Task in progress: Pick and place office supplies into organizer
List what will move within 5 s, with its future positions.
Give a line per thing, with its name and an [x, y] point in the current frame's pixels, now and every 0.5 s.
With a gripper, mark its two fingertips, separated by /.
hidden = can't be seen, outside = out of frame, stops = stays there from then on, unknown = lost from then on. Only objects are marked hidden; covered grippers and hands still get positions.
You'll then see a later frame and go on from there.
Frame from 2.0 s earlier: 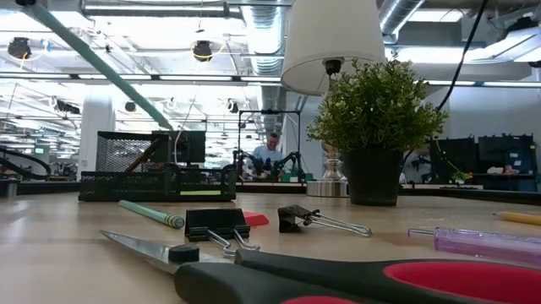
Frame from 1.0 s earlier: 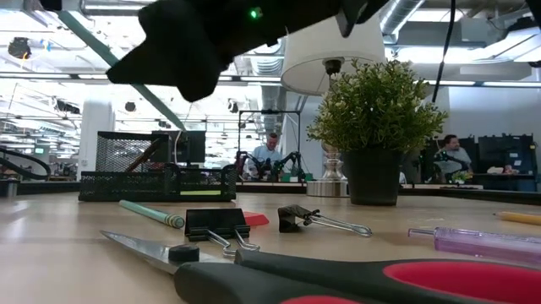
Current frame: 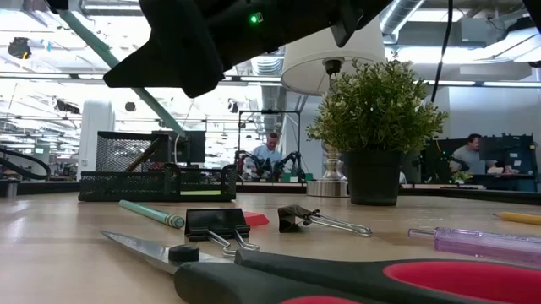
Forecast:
teal green pen: [118, 70] [121, 82] [123, 94] [125, 106] [126, 131] [127, 156] [127, 160] stops
robot's left gripper: [63, 17]/[62, 13] [142, 2]/outside outside outside outside outside outside outside outside [121, 25]/[112, 21] [195, 15]/[190, 12]
robot's right gripper: [112, 80]/[114, 79] [134, 93]/[136, 93] [153, 6]/[155, 8] [117, 86]/[119, 87] [119, 114]/[122, 115] [114, 118]/[125, 120] [124, 62]/[132, 71] [341, 62]/[341, 62] [426, 72]/[425, 78] outside outside

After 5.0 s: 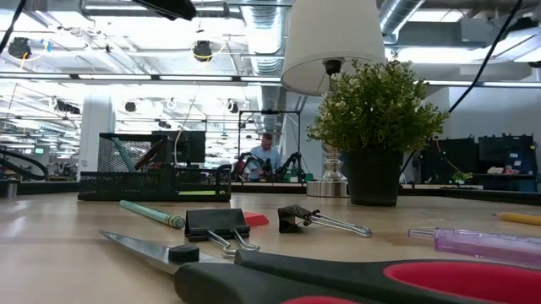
yellow pencil: [522, 219] [522, 219] [522, 219] [522, 219] [522, 219] [522, 219] [522, 219] [522, 219] [520, 219] [518, 213] [481, 211]
robot's left gripper: [195, 15]/[190, 12] [195, 31]/[190, 29] [180, 57]/[175, 56] stops

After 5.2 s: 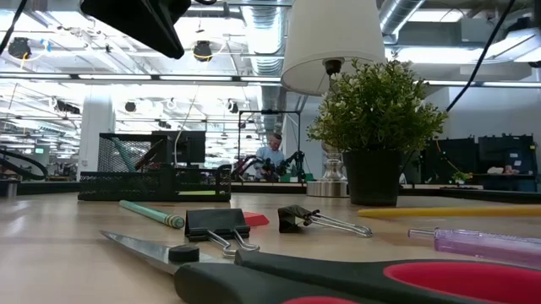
yellow pencil: [456, 212] [442, 217] [428, 223] [419, 224] [414, 224] stops
translucent purple pen: [489, 245] [489, 245] [489, 245] [489, 245] [489, 245] [489, 245] [489, 245] [489, 245] [489, 245] [485, 244] [467, 237]
robot's left gripper: [182, 55]/[177, 54] [186, 53]/[181, 53] [223, 18]/[222, 13] [205, 77]/[203, 74] [204, 109]/[202, 107] [198, 124]/[197, 123] [198, 124]/[196, 123] [196, 125]/[195, 123] [198, 125]/[197, 124] [188, 130]/[187, 129] [164, 153]/[163, 153]
robot's right gripper: outside [521, 156]/[521, 156] outside outside [528, 291]/[525, 273] [530, 245]/[523, 233] [472, 222]/[477, 221] [473, 248]/[473, 244] [425, 265]/[431, 252] [427, 267]/[432, 254] [413, 261]/[421, 250]

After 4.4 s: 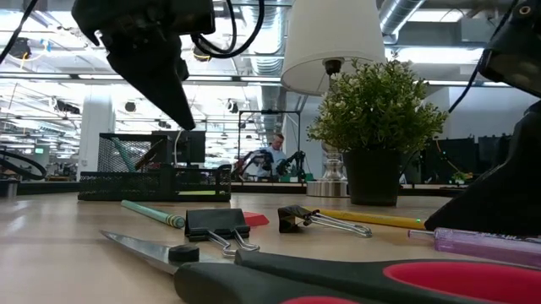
yellow pencil: [414, 224] [411, 223] [409, 222] [413, 223] [427, 221] [434, 220] [434, 220] [434, 220] [441, 220] [339, 182] [189, 111]
translucent purple pen: [489, 245] [471, 239] [461, 234] stops
robot's left gripper: [194, 127]/[193, 126] [166, 152]/[165, 152] [164, 153]/[163, 153] [169, 150]/[168, 150] [220, 94]/[216, 92] [273, 68]/[267, 67] [318, 154]/[310, 161] [361, 211]/[353, 219] [352, 253]/[351, 254] [297, 202]/[297, 202] [162, 77]/[162, 77]
robot's right gripper: [427, 266]/[432, 253] [418, 262]/[427, 252] [407, 259]/[414, 249] [426, 260]/[427, 259] [465, 180]/[465, 180] [453, 191]/[453, 191] [445, 153]/[445, 153] [442, 161]/[442, 161] [483, 160]/[483, 160] [502, 116]/[502, 116] [447, 77]/[447, 77]

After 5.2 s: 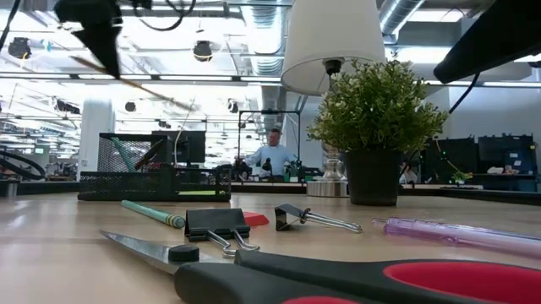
yellow pencil: [134, 84] [133, 123] [135, 103] [122, 95] [110, 92] [115, 114] [120, 137] [122, 148] stops
robot's left gripper: [120, 78]/[120, 78] [110, 105]/[110, 106] [120, 94]/[120, 94] [101, 77]/[101, 77] [75, 80]/[75, 80] [64, 97]/[64, 97] [95, 104]/[93, 105] [161, 68]/[161, 68] [238, 6]/[238, 6] [280, 19]/[278, 17] [322, 104]/[315, 100]
robot's right gripper: [434, 81]/[434, 81] [404, 91]/[404, 91] [406, 91]/[406, 91] [410, 95]/[410, 95] [411, 96]/[411, 96] [392, 100]/[392, 100] [390, 102]/[390, 102] [420, 94]/[420, 94] outside outside outside

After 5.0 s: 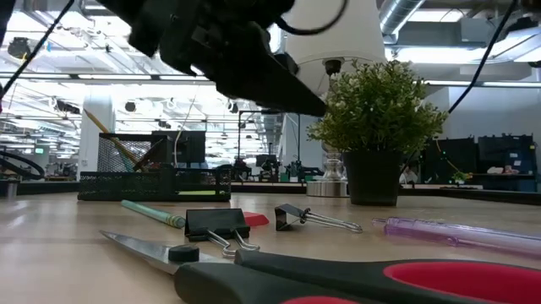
translucent purple pen: [464, 236] [461, 236] [461, 235] [462, 234] [463, 233] [443, 209] [434, 208] [433, 207] [398, 202] [286, 154] [148, 56]
robot's left gripper: [325, 107]/[318, 103] [417, 177]/[412, 178] [429, 190]/[423, 186] [450, 242]/[447, 251] [442, 267]/[448, 279] [420, 218]/[424, 220] [404, 233]/[408, 235] [407, 238]/[409, 239] [409, 225]/[411, 225] [261, 139]/[260, 140] [149, 60]/[148, 61]

